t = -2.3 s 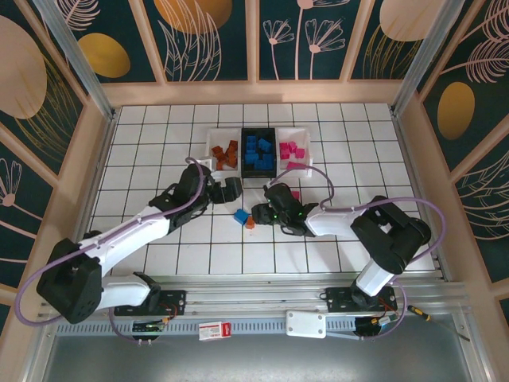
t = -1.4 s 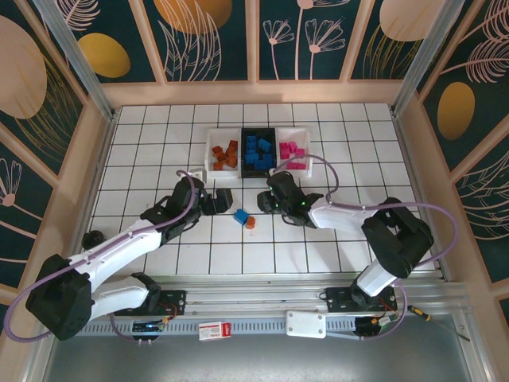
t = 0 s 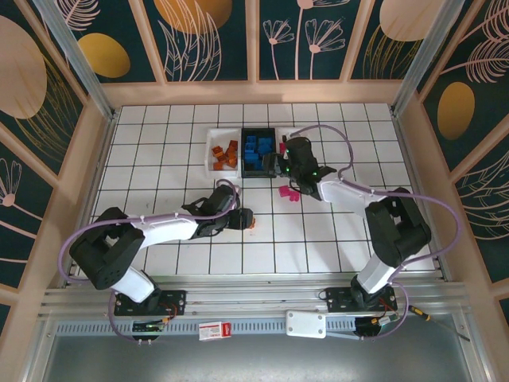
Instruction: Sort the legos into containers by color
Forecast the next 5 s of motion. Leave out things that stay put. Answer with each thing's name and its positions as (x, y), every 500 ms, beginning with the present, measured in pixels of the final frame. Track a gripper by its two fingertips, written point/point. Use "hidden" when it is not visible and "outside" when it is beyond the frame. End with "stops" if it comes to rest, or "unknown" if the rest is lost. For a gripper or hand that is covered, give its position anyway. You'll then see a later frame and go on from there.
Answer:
left gripper: (249, 223)/(248, 213) (243, 221)/(243, 211) (237, 220)/(237, 210) (243, 202)/(243, 193) (259, 175)/(259, 166) (270, 161)/(270, 152) (260, 194)/(260, 185) (249, 222)/(250, 213) (238, 198)/(238, 189) (234, 176)/(233, 166) (237, 162)/(235, 152)
right gripper: (265, 167)/(266, 158) (268, 171)/(270, 162) (272, 176)/(274, 166) (279, 188)/(282, 177) (285, 196)/(288, 186) (289, 202)/(292, 193) stops

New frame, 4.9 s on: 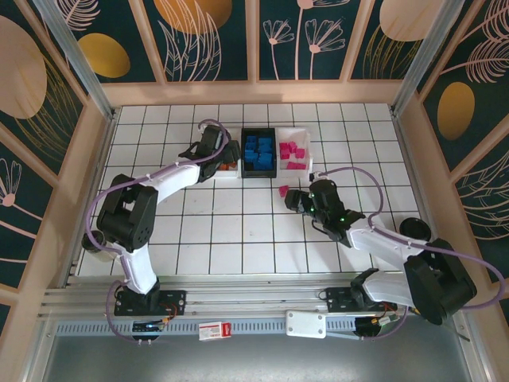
pink lego brick: (284, 191) (284, 191) (284, 191) (284, 191) hidden hidden hidden hidden hidden hidden (301, 156)
left gripper: (238, 159)/(236, 149) (235, 172)/(233, 163) (231, 186)/(229, 176) (228, 199)/(225, 190) (228, 200)/(224, 191) (227, 201)/(224, 192) (227, 202)/(224, 192) (227, 202)/(224, 192) (225, 195)/(221, 185) (206, 180)/(211, 170) (136, 162)/(175, 148)
right gripper: (287, 204)/(289, 194) (289, 197)/(291, 187) (290, 189)/(292, 180) (292, 182)/(293, 174) (283, 186)/(284, 177) (275, 190)/(275, 181) (272, 190)/(272, 181) (274, 187)/(274, 178) (279, 173)/(280, 164) (287, 159)/(290, 149) (296, 169)/(308, 163)

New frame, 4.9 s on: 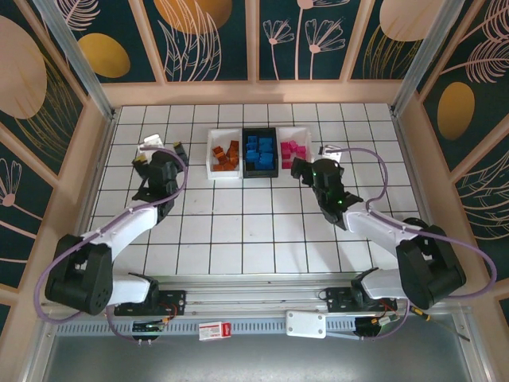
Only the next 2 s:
left gripper: (138, 159)/(178, 144) (126, 175)/(164, 163) (125, 182)/(163, 170) (124, 186)/(163, 174) (124, 186)/(163, 174)
right gripper: (293, 173)/(297, 162) (311, 152)/(352, 166) (330, 167)/(370, 177) (343, 175)/(382, 182) (347, 171)/(385, 180)

